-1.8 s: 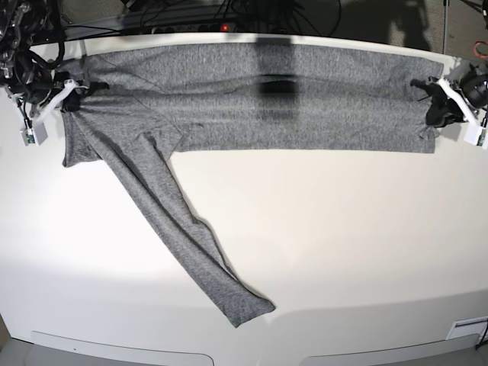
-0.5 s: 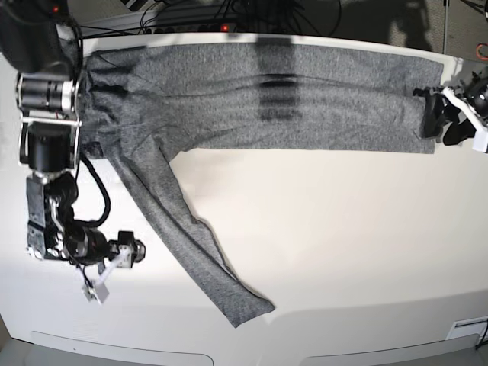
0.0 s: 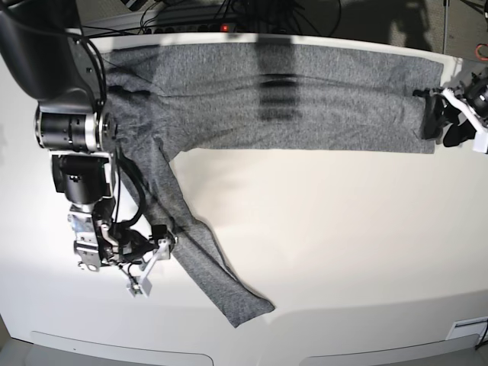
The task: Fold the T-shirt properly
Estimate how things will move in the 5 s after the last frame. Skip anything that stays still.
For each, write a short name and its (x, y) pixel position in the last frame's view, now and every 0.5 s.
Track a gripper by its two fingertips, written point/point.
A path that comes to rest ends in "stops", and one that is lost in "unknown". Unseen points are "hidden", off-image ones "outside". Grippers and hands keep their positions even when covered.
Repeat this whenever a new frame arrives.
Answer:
grey long-sleeved T-shirt: (237, 121) (237, 121) (237, 121) (237, 121) (238, 120) (241, 118) (245, 113) (247, 109) stops
robot's left gripper: (436, 143)/(420, 134) (436, 143)/(420, 134) (437, 144)/(421, 136) (437, 145)/(421, 137) (437, 145)/(421, 137) (439, 146)/(423, 139) (439, 146)/(423, 139) (439, 146)/(423, 139) (439, 146)/(423, 139) (425, 168)/(407, 159) (308, 179)/(287, 164)
robot's right gripper: (172, 254)/(152, 257) (174, 240)/(156, 242) (166, 234)/(164, 235) (170, 233)/(170, 233) (184, 243)/(183, 243) (246, 225)/(245, 225) (296, 165)/(295, 166) (328, 110)/(327, 111) (350, 104)/(334, 128) (292, 175)/(271, 195) (133, 172)/(110, 182)

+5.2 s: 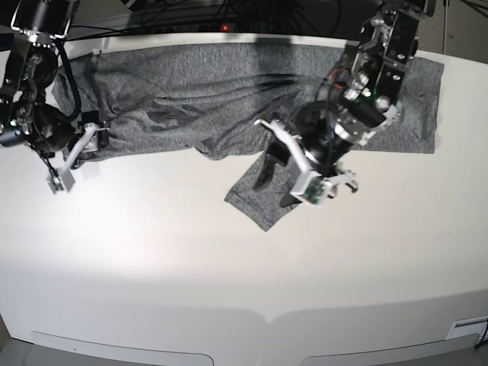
robot's left gripper: (273, 196)/(251, 180) (260, 192)/(240, 179) (247, 201)/(226, 189) (247, 206)/(229, 196) (227, 194)/(226, 194) (218, 230)/(217, 230) (324, 181)/(323, 181) (424, 143)/(423, 142) (442, 117)/(441, 117) (445, 129)/(444, 129) (458, 120)/(437, 120)
robot's right gripper: (108, 154)/(86, 162) (67, 140)/(46, 143) (67, 141)/(46, 143) (67, 140)/(46, 142) (67, 138)/(46, 140) (67, 142)/(46, 144) stops

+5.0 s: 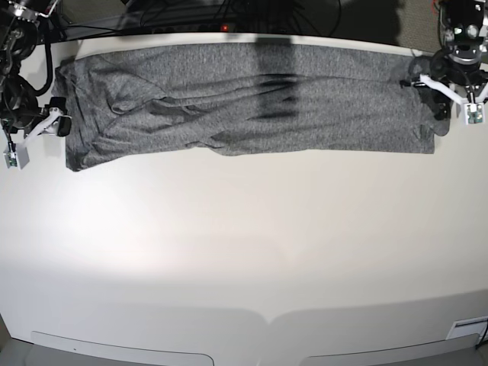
grey long-sleeved T-shirt: (247, 101) (247, 101) (247, 101) (239, 101) (254, 102) (275, 105) (296, 106) (291, 106) (279, 106) (268, 107) (266, 106)
robot's left gripper: (458, 120)/(437, 120) (447, 129)/(429, 123) (450, 118)/(438, 116) (402, 112)/(392, 108) (430, 118)/(427, 117) (448, 122)/(445, 121) (472, 115)/(469, 115) (444, 136)/(440, 135) (345, 130)/(341, 129) (320, 128)/(316, 127) (311, 136)/(291, 121)
robot's right gripper: (67, 143)/(46, 145) (67, 141)/(46, 144) (67, 139)/(46, 142) (67, 139)/(46, 142) (68, 140)/(47, 142) (70, 142)/(49, 144) (71, 142)/(49, 144) (90, 139)/(69, 144) (94, 139)/(72, 145) stops

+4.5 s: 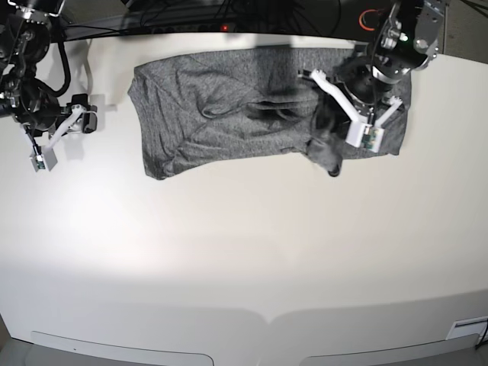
grey long-sleeved T-shirt: (267, 107) (266, 106) (266, 106) (265, 106) (265, 106) (266, 107) (266, 108) (269, 110) (284, 111) (303, 111) (309, 112)
robot's left gripper: (316, 127)/(311, 125) (318, 139)/(298, 124) (359, 126)/(348, 120) (397, 133)/(381, 126) (452, 146)/(437, 143) (458, 123)/(444, 121) (443, 123)/(429, 120) (422, 114)/(408, 111) (384, 100)/(371, 96) (368, 95)/(357, 89) (359, 94)/(347, 88)
robot's right gripper: (93, 139)/(72, 144) (93, 142)/(72, 147) (105, 131)/(86, 138) (118, 121)/(102, 125) (167, 122)/(150, 130) (195, 123)/(187, 126) (154, 142)/(153, 142) (186, 153)/(184, 154) (307, 152)/(306, 153) (369, 150)/(368, 151) (398, 147)/(397, 148)

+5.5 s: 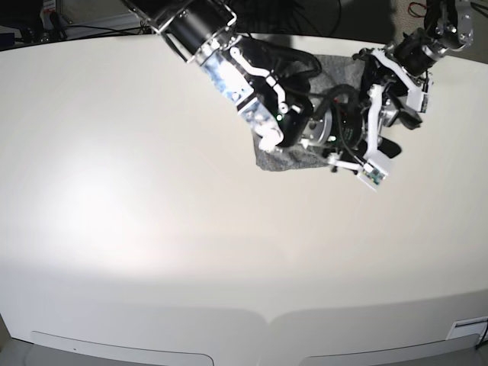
grey long-sleeved T-shirt: (309, 112) (309, 112) (309, 112) (309, 112) (309, 112) (322, 110) (332, 108) (333, 108) (333, 108) (333, 114) (339, 115)
robot's left gripper: (359, 94)/(347, 88) (388, 108)/(376, 101) (365, 130)/(351, 121) (315, 126)/(301, 114) (306, 111)/(306, 110) (398, 91)/(397, 91) (421, 79)/(406, 74) (396, 88)/(396, 87) (387, 75)/(387, 75) (393, 112)/(392, 112) (389, 154)/(389, 154)
robot's right gripper: (439, 118)/(425, 148) (382, 189)/(363, 215) (221, 217)/(200, 230) (168, 189)/(148, 199) (160, 191)/(140, 200) (160, 192)/(140, 201) (160, 192)/(140, 201) (193, 218)/(192, 219) (289, 199)/(289, 200) (288, 178)/(287, 179) (292, 121)/(291, 122)

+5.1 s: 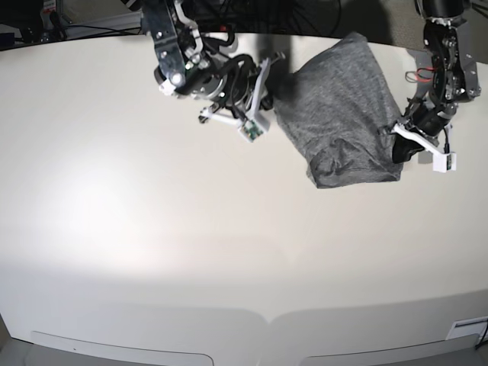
grey long-sleeved T-shirt: (340, 114) (343, 114) (347, 114) (349, 116) (347, 122) (336, 124) (325, 127) (318, 128) stops
robot's left gripper: (386, 160)/(385, 160) (396, 196)/(396, 196) (397, 127)/(397, 127) (399, 91)/(399, 91) (390, 102)/(390, 102) (367, 124)/(367, 124) (420, 126)/(420, 126) (463, 76)/(463, 76) outside outside outside
robot's right gripper: (293, 111)/(292, 111) (306, 122)/(306, 122) (327, 166)/(326, 167) (318, 181)/(318, 182) (305, 208)/(305, 209) (248, 246)/(247, 246) (198, 198)/(197, 199) (134, 91)/(133, 92) outside outside outside

